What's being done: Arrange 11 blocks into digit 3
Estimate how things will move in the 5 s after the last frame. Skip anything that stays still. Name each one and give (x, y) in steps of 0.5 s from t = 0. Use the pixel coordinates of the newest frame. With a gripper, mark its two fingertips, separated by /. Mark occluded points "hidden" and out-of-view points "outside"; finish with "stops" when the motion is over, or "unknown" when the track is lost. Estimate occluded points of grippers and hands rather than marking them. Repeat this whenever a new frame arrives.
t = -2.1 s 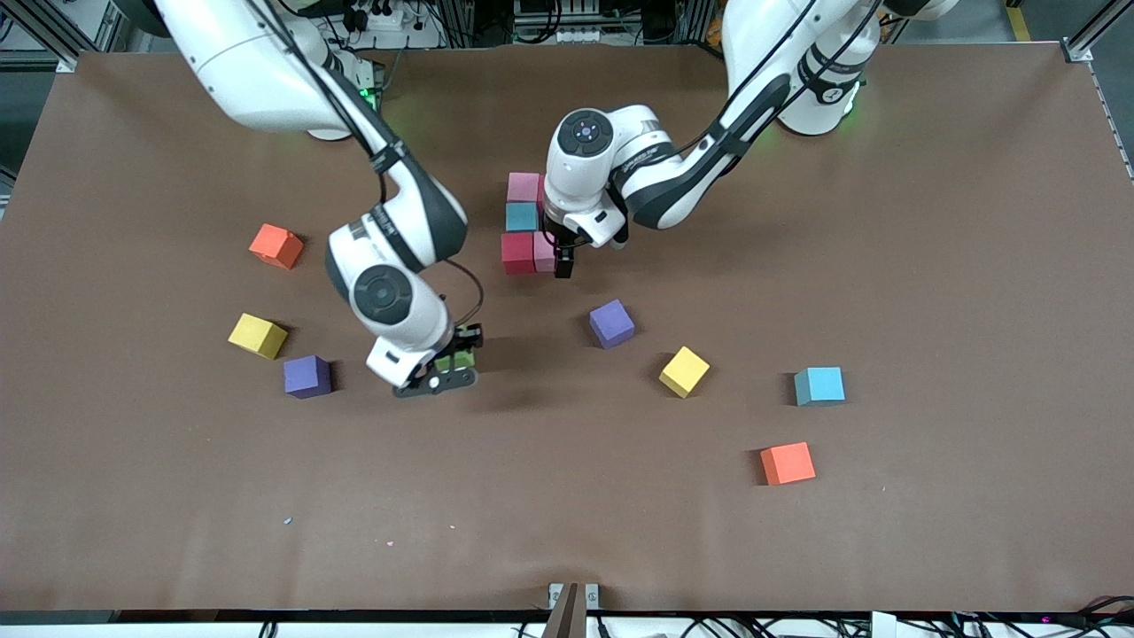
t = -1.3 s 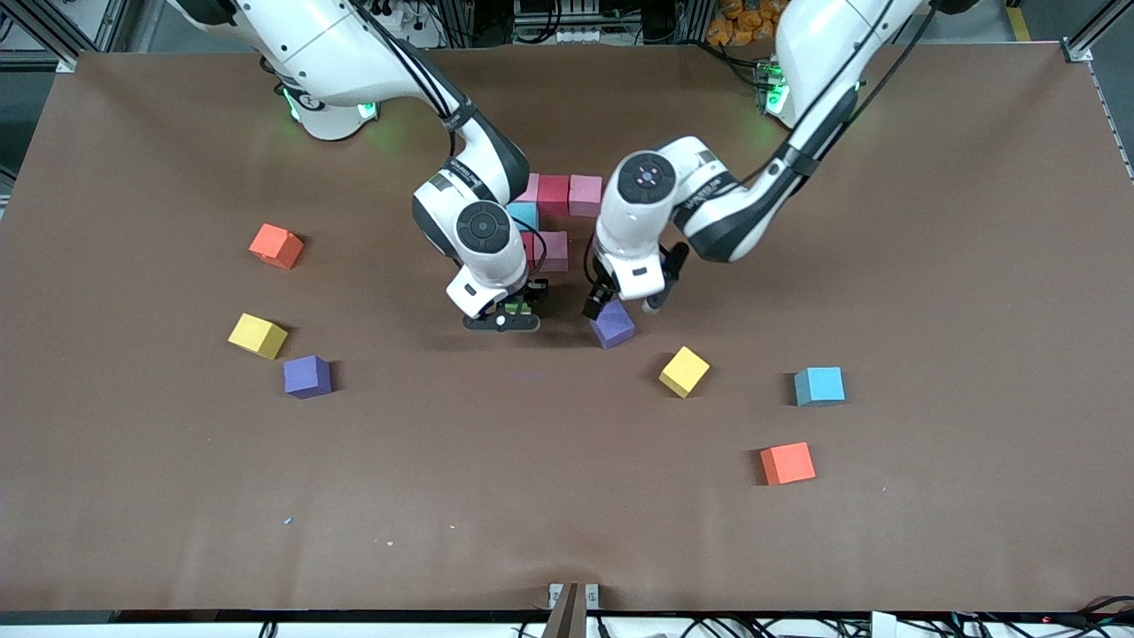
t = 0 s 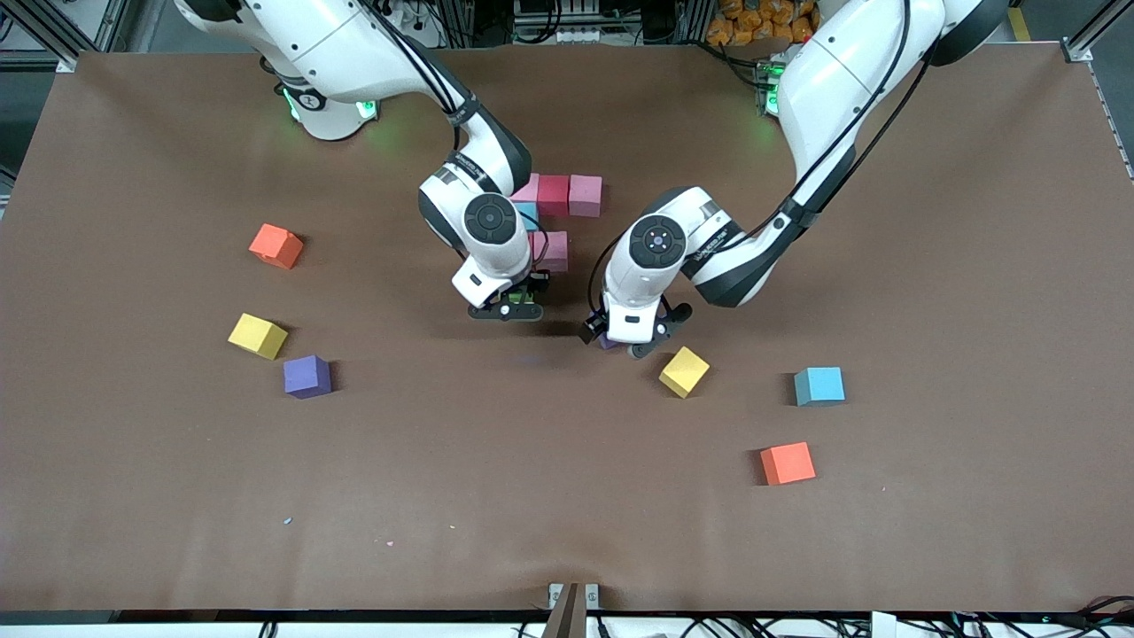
purple block: (611, 323) (611, 323) (611, 323) (610, 324) (608, 305) (607, 290) (603, 277) (597, 268) (592, 261) stops
robot's left gripper: (592, 336)/(626, 307) (593, 335)/(628, 308) (601, 334)/(624, 315) (602, 334)/(615, 313) (604, 316)/(611, 292) (609, 297)/(610, 272) (605, 289)/(602, 265) (595, 280)/(592, 256) (588, 271)/(586, 247) stops
robot's right gripper: (502, 293)/(527, 293) (504, 289)/(529, 289) (505, 288)/(530, 288) (503, 287)/(531, 287) (493, 284)/(538, 284) (451, 305)/(499, 306) (351, 357)/(400, 350) (296, 378)/(344, 362) (283, 386)/(330, 369) (279, 388)/(326, 371) (273, 391)/(320, 374)

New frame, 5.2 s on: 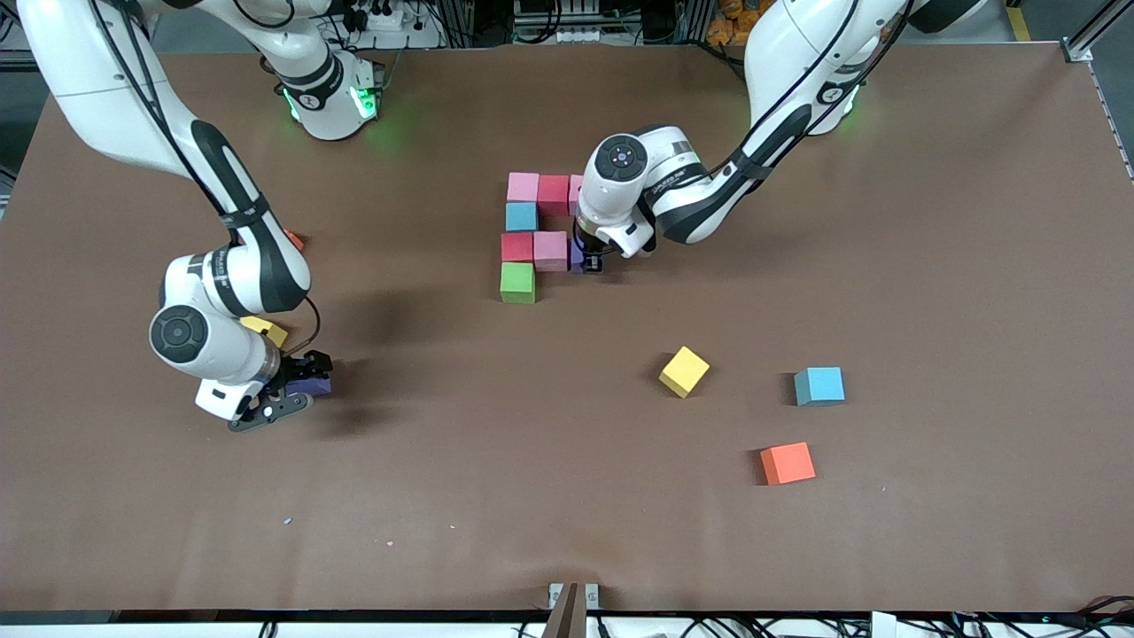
purple block: (307, 376) (315, 377) (360, 371) (439, 348) (496, 324) (514, 317) stops
robot's left gripper: (586, 267)/(585, 243) (583, 264)/(582, 241) (584, 267)/(583, 241) (583, 276)/(581, 235) (579, 272)/(578, 231) (616, 309)/(622, 265) (648, 351)/(664, 307) (670, 384)/(691, 341) (678, 387)/(705, 348) (680, 390)/(707, 353) (672, 387)/(698, 352)
robot's right gripper: (276, 391)/(322, 375) (289, 389)/(317, 380) (341, 381)/(369, 374) (426, 352)/(454, 350) (483, 325)/(510, 325) (500, 321)/(527, 321) (500, 322)/(527, 322) (500, 322)/(526, 321) (500, 321)/(526, 320) (501, 319)/(527, 319) (491, 320)/(536, 319)

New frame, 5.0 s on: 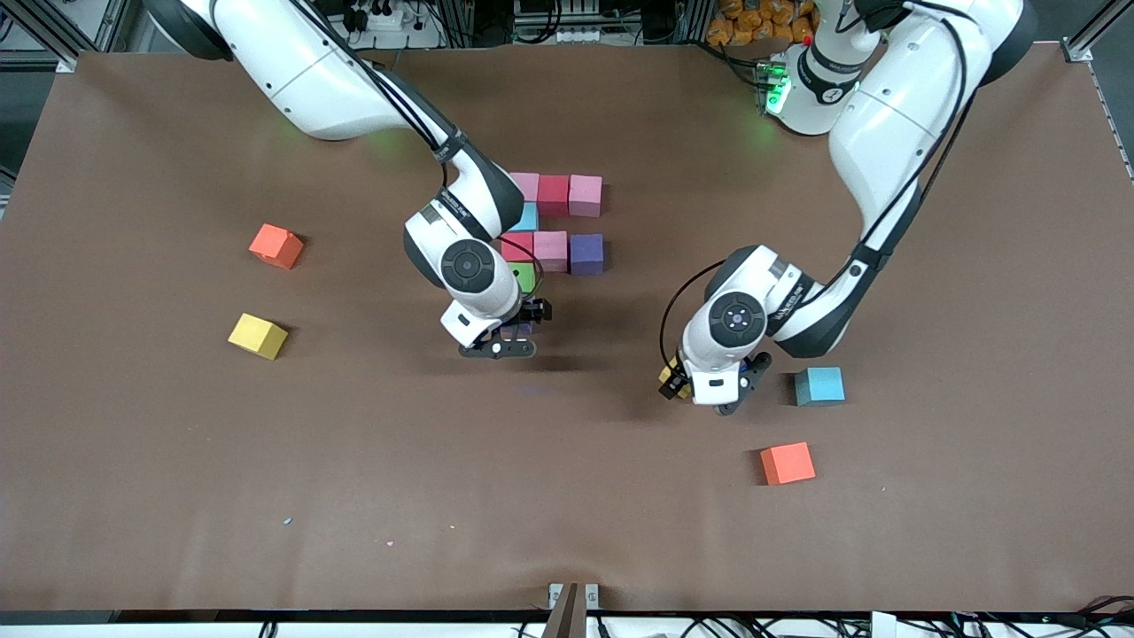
yellow block: (684, 370) (678, 370) (617, 343) (572, 320) (557, 317) (554, 315) stops
robot's left gripper: (672, 387)/(698, 352) (669, 385)/(685, 359) (611, 355)/(617, 327) (566, 331)/(571, 303) (555, 332)/(558, 304) (553, 332)/(555, 305) (550, 331)/(551, 304) (548, 331)/(548, 303) (546, 331)/(547, 304) (545, 334)/(546, 297) (542, 332)/(544, 290)
robot's right gripper: (491, 320)/(536, 319) (469, 342)/(517, 343) (374, 380)/(427, 375) (266, 370)/(320, 357) (204, 321)/(264, 306) (66, 266)/(144, 250) outside/(73, 222) (33, 238)/(102, 239) (26, 222)/(95, 232) (35, 226)/(106, 228) (35, 227)/(107, 228)

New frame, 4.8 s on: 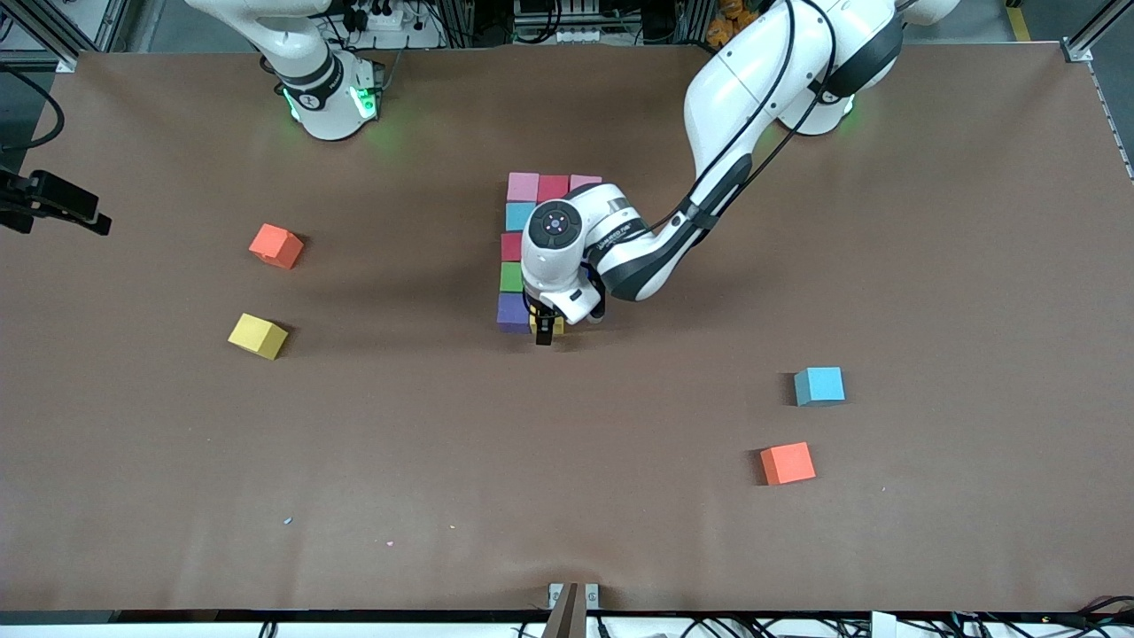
light blue block: (819, 385) (819, 385) (819, 385) (819, 385) (819, 385) (819, 385) (819, 385) (820, 385) (789, 383) (723, 366) (645, 331)
robot's left gripper: (543, 336)/(544, 294) (549, 325)/(554, 280) (624, 343)/(642, 296) (730, 356)/(770, 322) (797, 370)/(847, 356) (802, 380)/(852, 372) (802, 387)/(850, 381) (809, 392)/(846, 388) (794, 395)/(821, 386) (706, 378)/(726, 360) (623, 341)/(634, 316)
robot's right gripper: (36, 227)/(108, 228) (36, 228)/(108, 229) (33, 232)/(105, 233) (33, 233)/(106, 234) (39, 238)/(112, 238) (40, 239)/(113, 240) (40, 241)/(113, 241) stops

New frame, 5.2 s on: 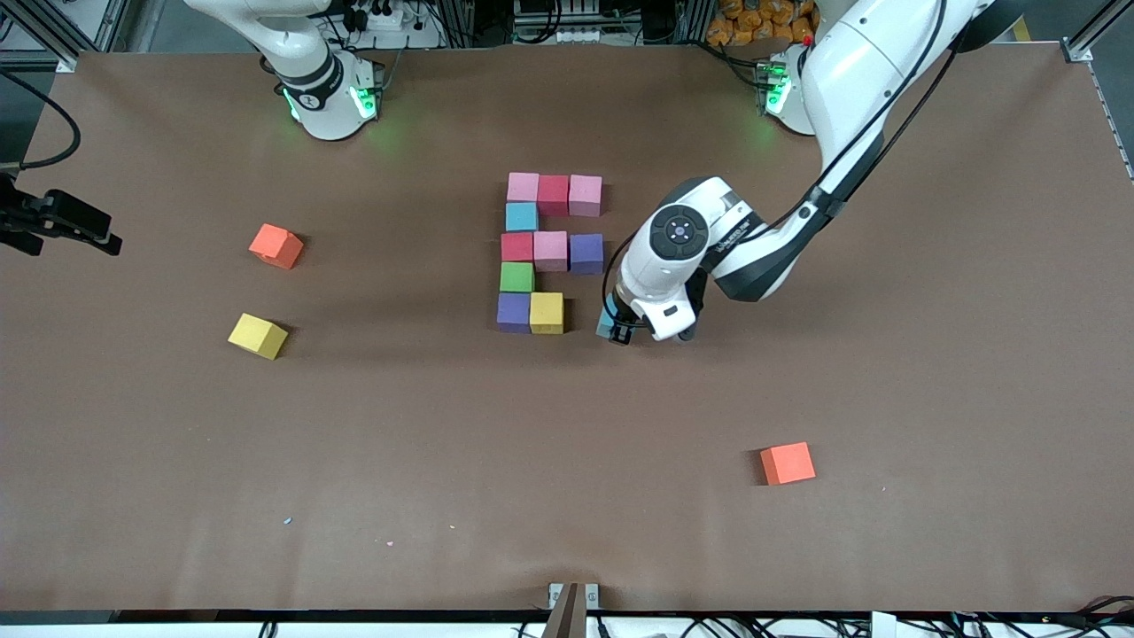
light blue block: (617, 319) (593, 308) (586, 310) stops
robot's left gripper: (616, 335)/(623, 308) (592, 320)/(591, 293) (588, 326)/(586, 300) (585, 326)/(584, 300) (584, 326)/(582, 300) (581, 327)/(580, 300) (579, 337)/(579, 293) (574, 334)/(576, 288) (598, 335)/(614, 288) (675, 346)/(707, 301) (826, 322)/(874, 288)

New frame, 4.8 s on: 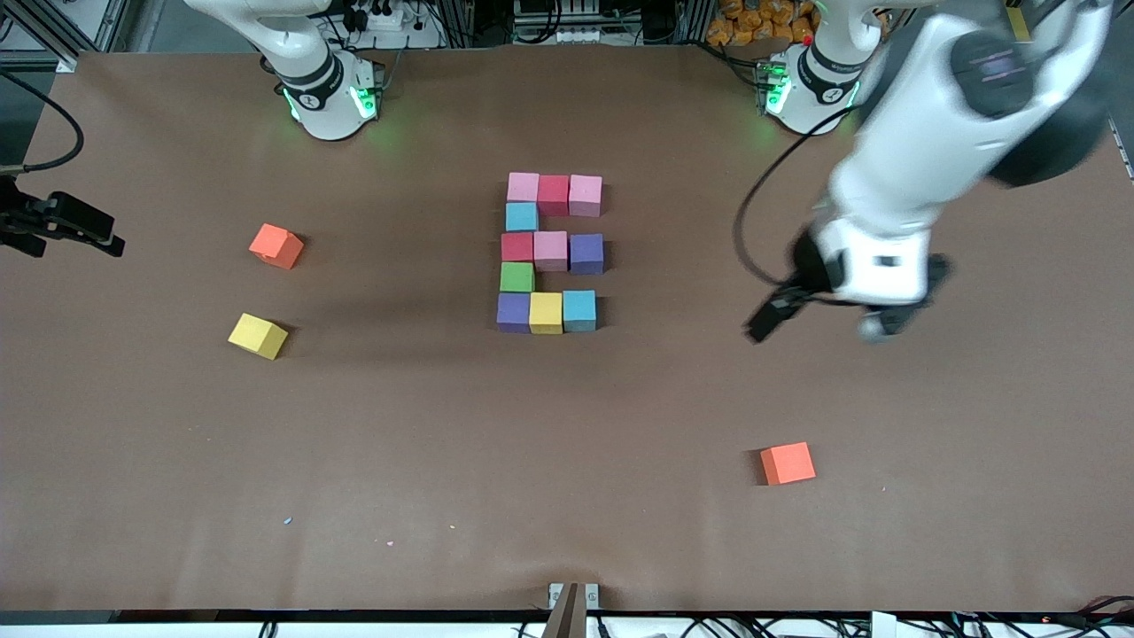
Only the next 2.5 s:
robot's left gripper: (760, 337)/(801, 298) (908, 293)/(965, 270) (969, 253)/(1042, 242) (957, 215)/(1033, 208) (935, 226)/(1011, 221) (945, 227)/(1022, 220)

